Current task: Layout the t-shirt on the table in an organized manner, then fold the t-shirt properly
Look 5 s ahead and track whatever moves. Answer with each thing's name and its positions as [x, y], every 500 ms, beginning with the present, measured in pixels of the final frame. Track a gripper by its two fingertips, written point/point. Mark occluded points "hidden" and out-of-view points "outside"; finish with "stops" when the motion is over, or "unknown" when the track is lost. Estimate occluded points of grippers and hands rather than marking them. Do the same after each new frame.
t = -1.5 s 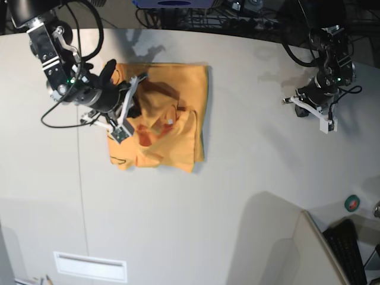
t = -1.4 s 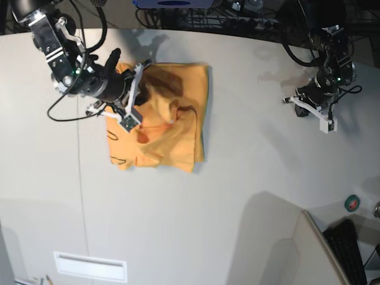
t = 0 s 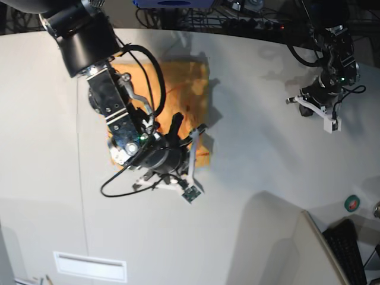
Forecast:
orange t-shirt: [158, 114] [157, 114] [157, 113] [157, 113] [156, 112] [159, 108] [173, 100] [157, 104] [150, 98] stops
robot's left gripper: [302, 116]/[302, 116] [301, 118]/[301, 118] [301, 118]/[301, 118] [255, 124]/[249, 124] [212, 126]/[186, 123] [196, 118]/[192, 117] [187, 131]/[186, 127] [147, 129]/[148, 126] [142, 127]/[143, 123] [133, 147]/[139, 119] [150, 200]/[143, 186]
robot's right gripper: [191, 172]/[191, 172] [195, 129]/[195, 129] [197, 142]/[196, 142] [125, 152]/[125, 152] [100, 145]/[100, 145] [79, 144]/[79, 144] [77, 140]/[77, 140] [60, 123]/[60, 123] [60, 121]/[60, 121] [61, 121]/[60, 121] [67, 113]/[67, 113]

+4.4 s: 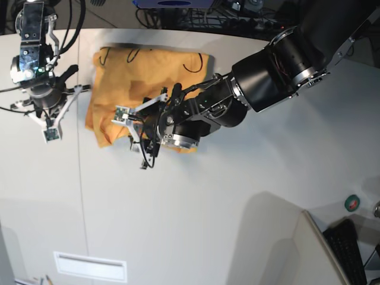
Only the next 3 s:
robot's left gripper: [134, 136]/[138, 119] [145, 201]/[135, 170] [232, 104]/[231, 104] [234, 23]/[234, 23] outside outside outside
robot's right gripper: [60, 121]/[60, 121] [63, 113]/[63, 113] [53, 95]/[53, 95] [71, 64]/[71, 64] outside outside outside

